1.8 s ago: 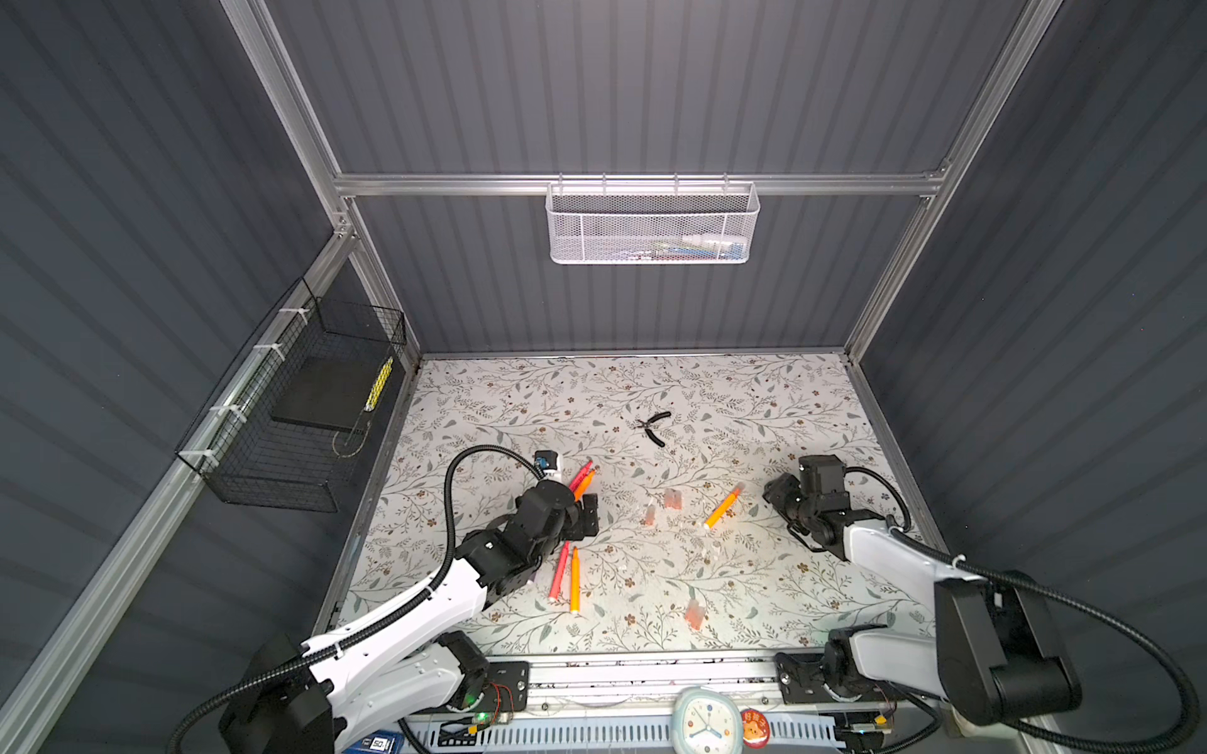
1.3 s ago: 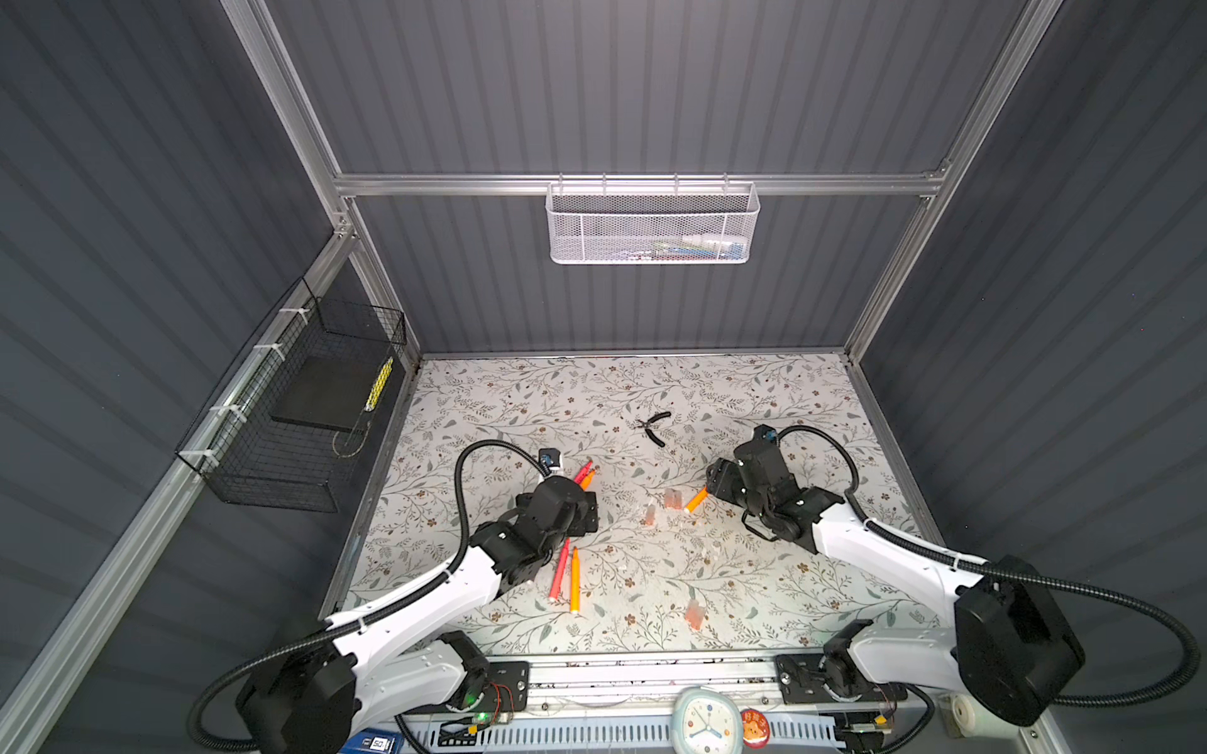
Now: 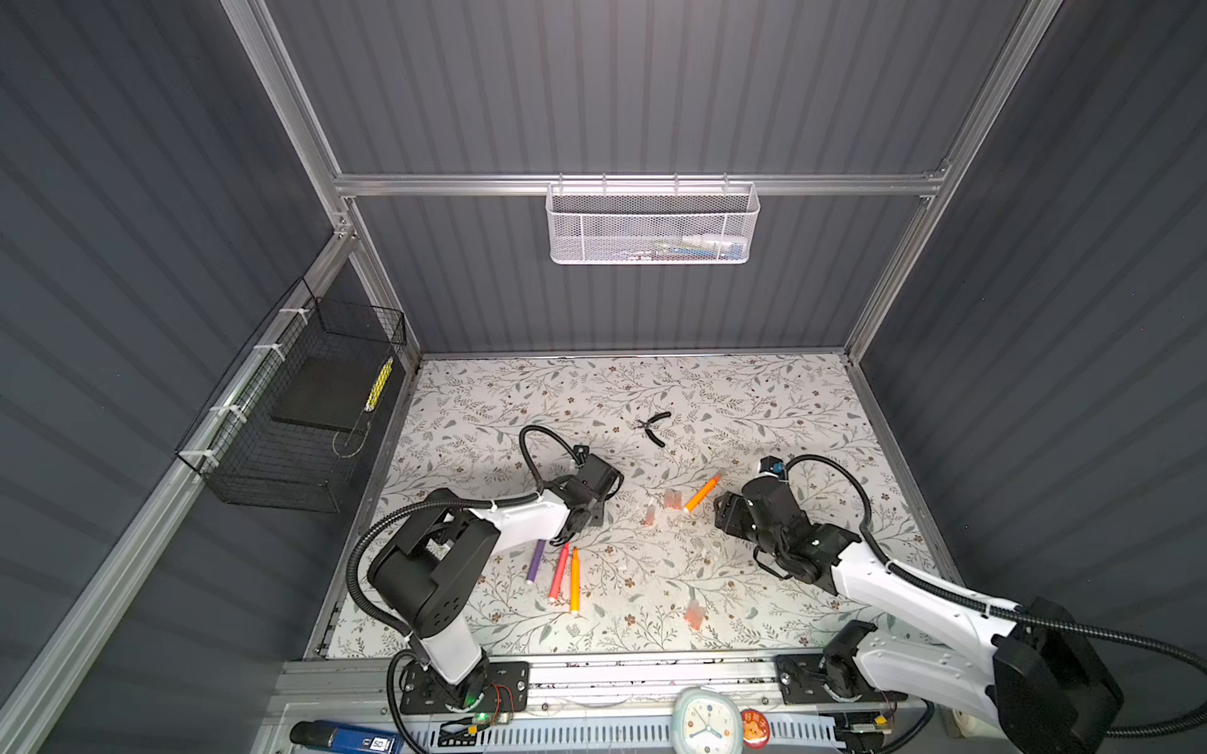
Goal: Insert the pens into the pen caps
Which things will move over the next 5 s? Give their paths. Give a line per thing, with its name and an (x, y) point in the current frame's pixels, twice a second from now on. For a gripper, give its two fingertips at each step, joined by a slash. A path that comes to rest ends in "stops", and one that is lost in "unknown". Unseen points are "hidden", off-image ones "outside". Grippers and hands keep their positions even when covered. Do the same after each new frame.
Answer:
orange pen: hidden hidden hidden (592, 488) (620, 484) (656, 482) (668, 485) (672, 489) (673, 497) (671, 503) (670, 509)
robot's left gripper: (571, 502)/(588, 504) (571, 503)/(588, 504) (581, 505)/(587, 505) (584, 508)/(590, 508) (612, 499)/(618, 500) (646, 501)/(652, 504) (660, 504)/(665, 507) (664, 505)/(669, 508) (668, 516)/(673, 519) stops
robot's right gripper: (715, 501)/(744, 510) (716, 499)/(744, 509) (720, 500)/(747, 510) (719, 501)/(741, 512) (694, 500)/(714, 509) (675, 494)/(691, 502) (669, 492)/(685, 501) (666, 490)/(680, 499) (666, 480)/(676, 486) (667, 479)/(671, 481) (659, 487)/(663, 489)

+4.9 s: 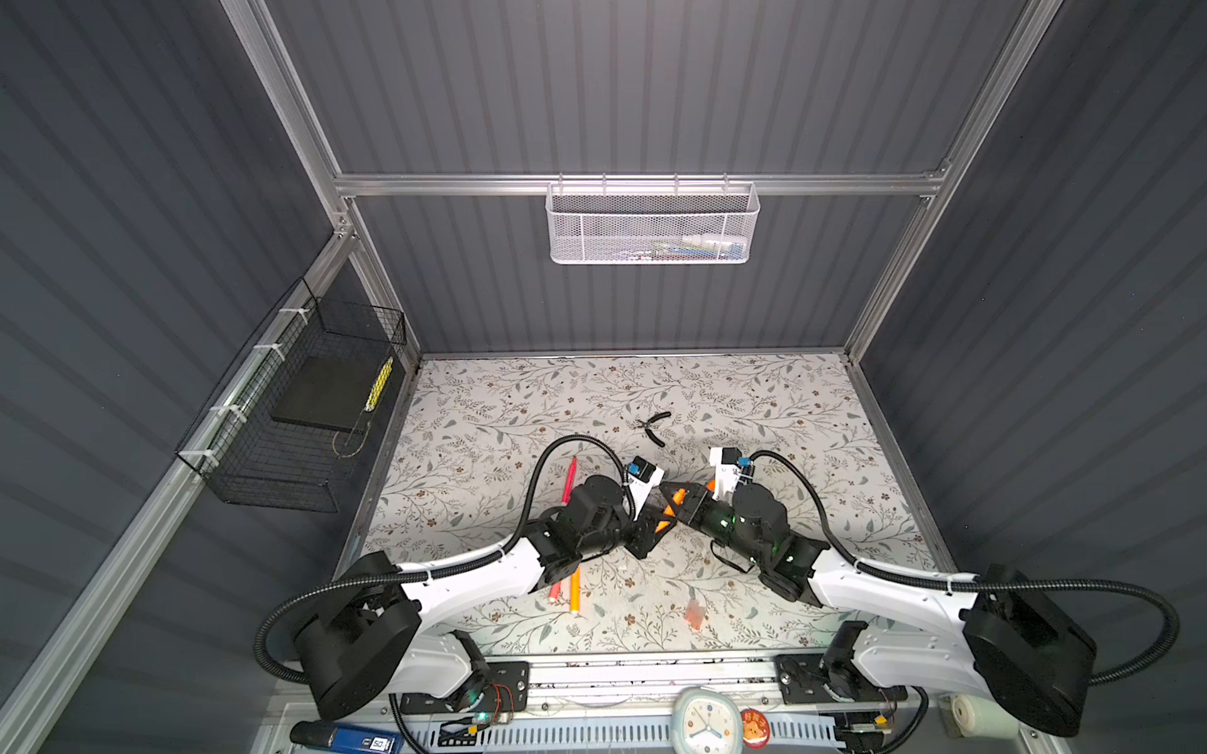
orange pen: (670, 509) (647, 484) (617, 449) (579, 449) (572, 456) (574, 456) (576, 456) (579, 456) (612, 475) (649, 496) (665, 503)
translucent pink pen cap: hidden hidden (647, 515) (647, 515) (647, 515) hidden hidden hidden hidden (717, 481) (702, 472)
robot's left gripper: (666, 514)/(676, 522) (670, 514)/(675, 518) (627, 474)/(633, 474) (575, 477)/(582, 477) (575, 469)/(581, 469) (579, 471)/(586, 471) (580, 471)/(587, 471) (582, 472)/(588, 472) (585, 474)/(592, 475) (652, 506)/(657, 509) (667, 514)/(672, 518)
robot's right gripper: (661, 486)/(664, 488) (658, 487)/(661, 489) (664, 482)/(678, 489) (669, 497)/(691, 504) (631, 492)/(653, 493) (645, 514)/(664, 514) (644, 513)/(661, 512) (646, 509)/(654, 509) (667, 497)/(673, 498) (705, 486)/(710, 488) (705, 471)/(708, 473)

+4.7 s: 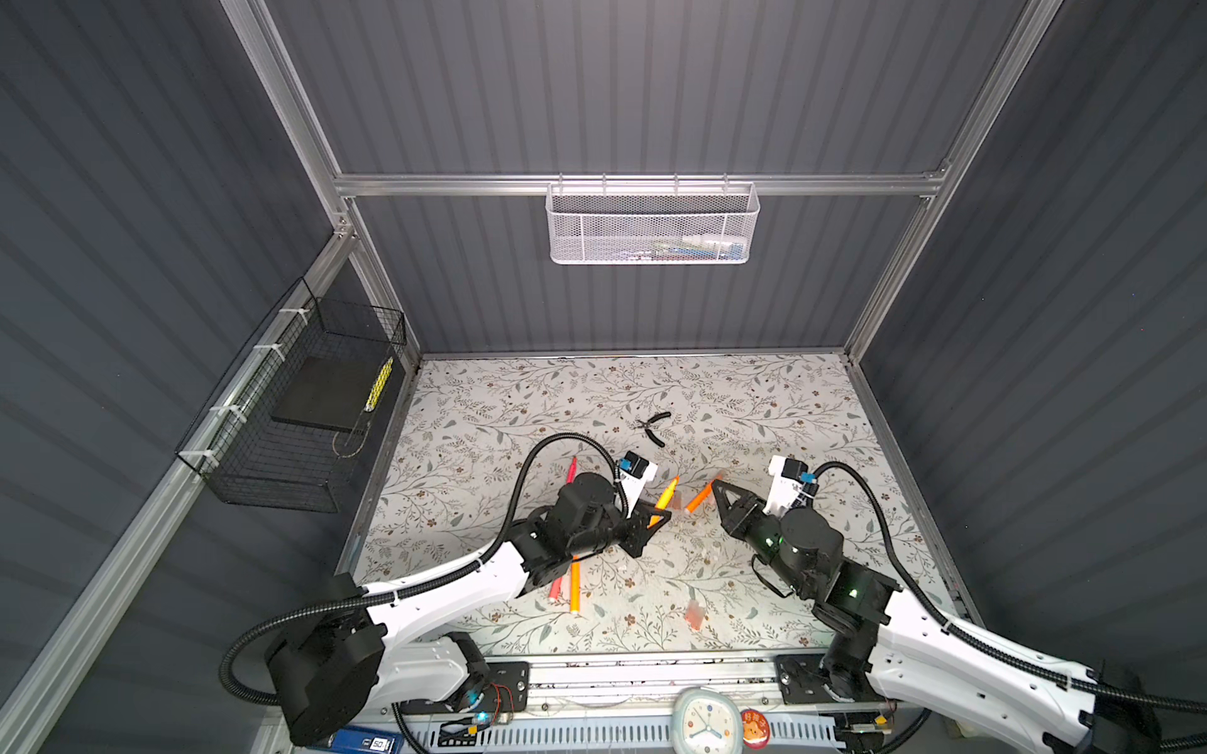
translucent pink pen cap: (717, 481) (694, 467) (689, 458) (684, 454) (680, 463) (678, 475) (675, 481) (668, 478) (658, 482) stops
robot's right gripper: (714, 482)/(718, 484) (694, 466)/(698, 468) (688, 459)/(692, 461) (685, 456)/(688, 458) (681, 461)/(684, 463) (678, 469)/(681, 471) (674, 479)/(676, 479) (671, 484)/(675, 483) (689, 492)/(699, 487) (685, 473)/(708, 469) (650, 462)/(670, 462)

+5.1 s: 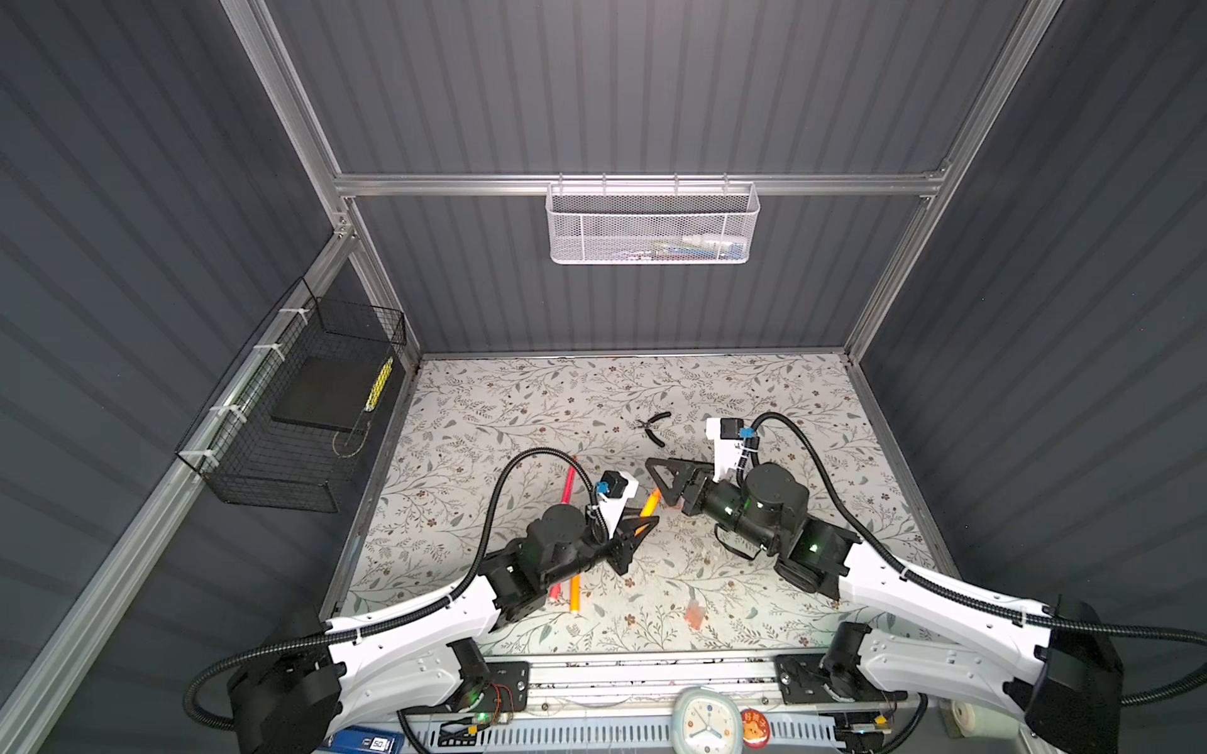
orange pen: (647, 511) (647, 511) (649, 507) (653, 511) (644, 520) (642, 522) (643, 521) (664, 533) (715, 542) (727, 541) (721, 533)
translucent pink pen cap: (660, 488) (660, 488) (662, 484) hidden (656, 503) (659, 509) (663, 517) hidden hidden hidden (734, 512)
robot's left gripper: (653, 515)/(658, 519) (653, 514)/(658, 519) (653, 508)/(658, 512) (653, 505)/(659, 510) (647, 514)/(651, 519) (640, 521)/(645, 526) (643, 523)/(648, 528) (600, 475)/(641, 495) (548, 488)/(597, 490) stops
robot's right gripper: (647, 462)/(666, 462) (645, 468)/(651, 468) (650, 464)/(653, 464) (659, 471)/(664, 473) (649, 479)/(652, 478) (644, 487)/(649, 489) (650, 489)/(655, 490) (682, 516)/(687, 518) (748, 517)/(752, 521) (751, 515)/(755, 520) (739, 491)/(747, 504)

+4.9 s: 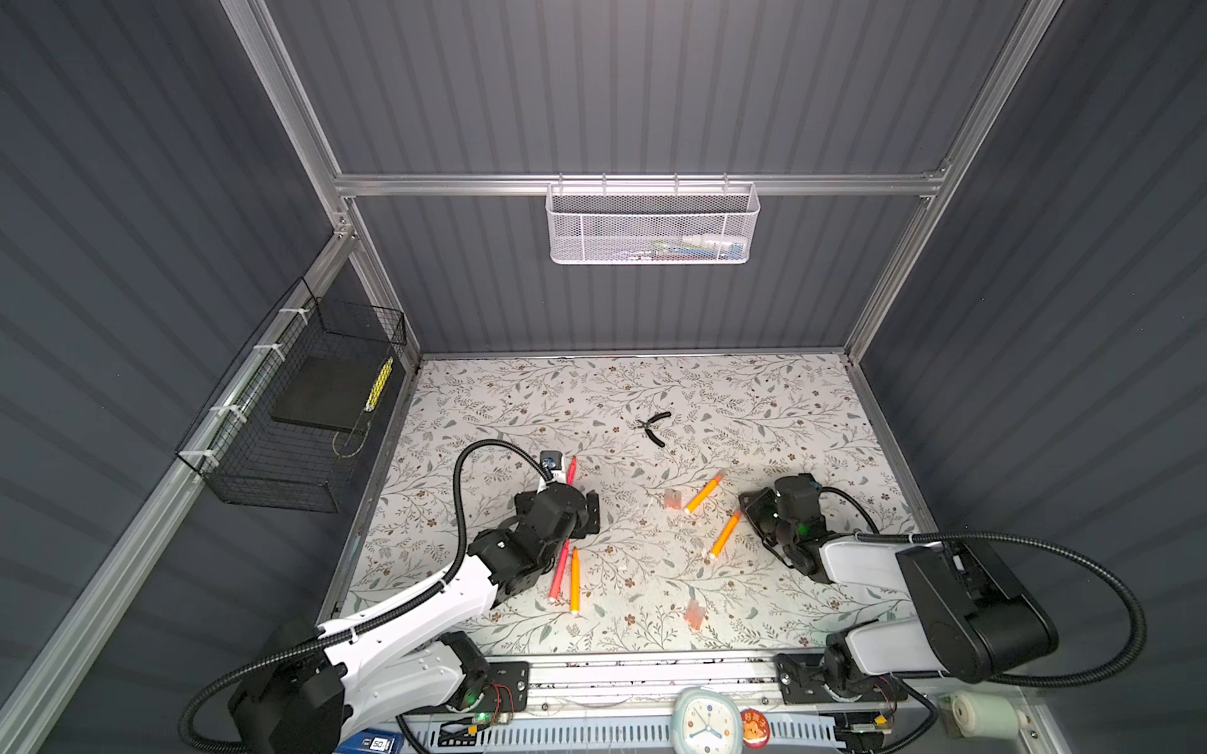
orange pen: (724, 535) (698, 515) stops
pink pen: (570, 479) hidden hidden hidden hidden hidden hidden (617, 473) (649, 479) (657, 486) (668, 496)
translucent pink pen cap: (737, 515) (711, 498) (711, 498) (711, 498) (711, 498) (711, 498) (711, 498) (711, 498) (711, 498) (711, 498) hidden
robot's left gripper: (544, 492)/(593, 494) (550, 494)/(593, 495) (557, 495)/(584, 496) (559, 495)/(584, 496) (567, 494)/(583, 494) (570, 493)/(576, 493) (569, 498)/(576, 498) (608, 493)/(615, 495) (639, 500)/(644, 503) (645, 508)/(651, 511) (653, 512)/(659, 516)
robot's right gripper: (741, 497)/(747, 506) (744, 485)/(755, 502) (784, 469)/(811, 491) (800, 481)/(832, 501) (807, 480)/(840, 502) (808, 480)/(842, 503) (811, 480)/(844, 503) (806, 485)/(836, 506) (707, 494)/(731, 502) (677, 499)/(698, 504) (672, 493)/(692, 499)

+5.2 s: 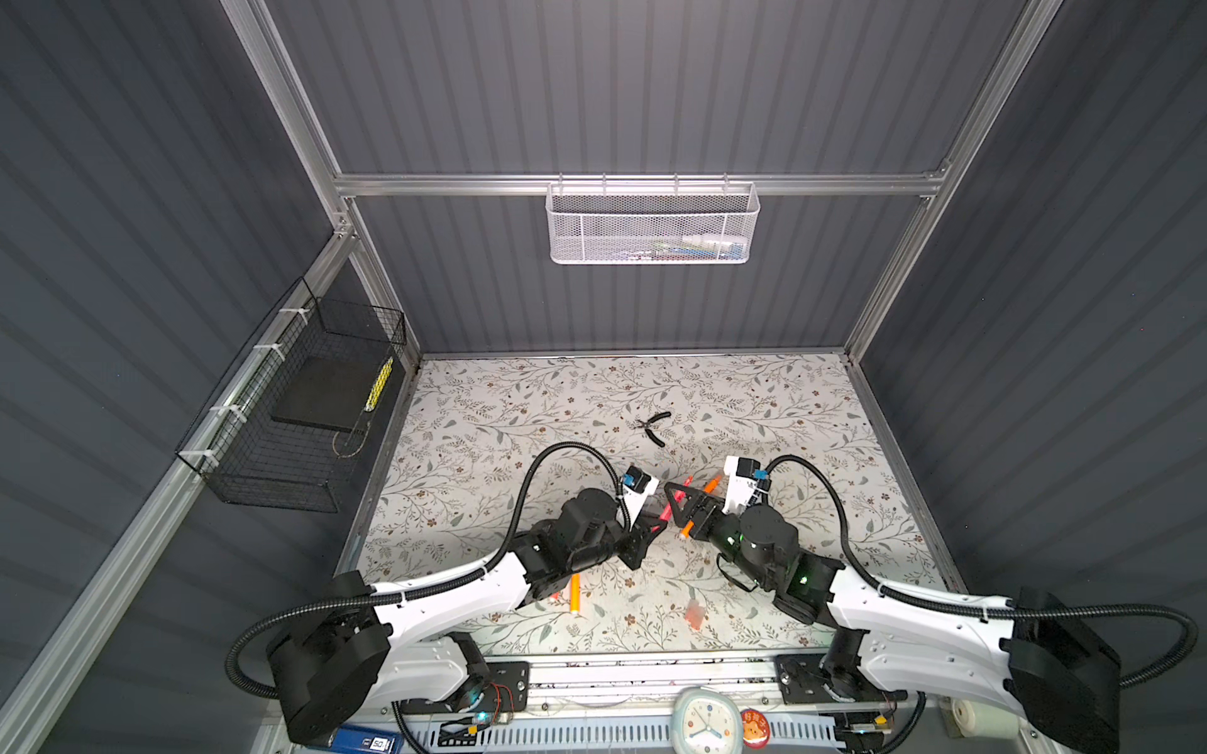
pink pen: (673, 501) (673, 524) (673, 526) (673, 528) hidden hidden (626, 478) (583, 470) (591, 481) stops
robot's left gripper: (660, 520)/(666, 524) (668, 530)/(673, 535) (670, 532)/(675, 537) (664, 525)/(678, 540) (662, 522)/(675, 535) (664, 525)/(669, 529) (618, 481)/(624, 481) (587, 492)/(593, 491) (600, 500)/(605, 500) stops
robot's right gripper: (666, 485)/(686, 491) (661, 479)/(675, 484) (667, 480)/(671, 481) (662, 484)/(666, 485) (646, 489)/(650, 490) (646, 485)/(655, 487) (682, 482)/(697, 488) (673, 474)/(688, 479) (663, 484)/(674, 486) (672, 492)/(680, 493) (674, 497)/(683, 498)

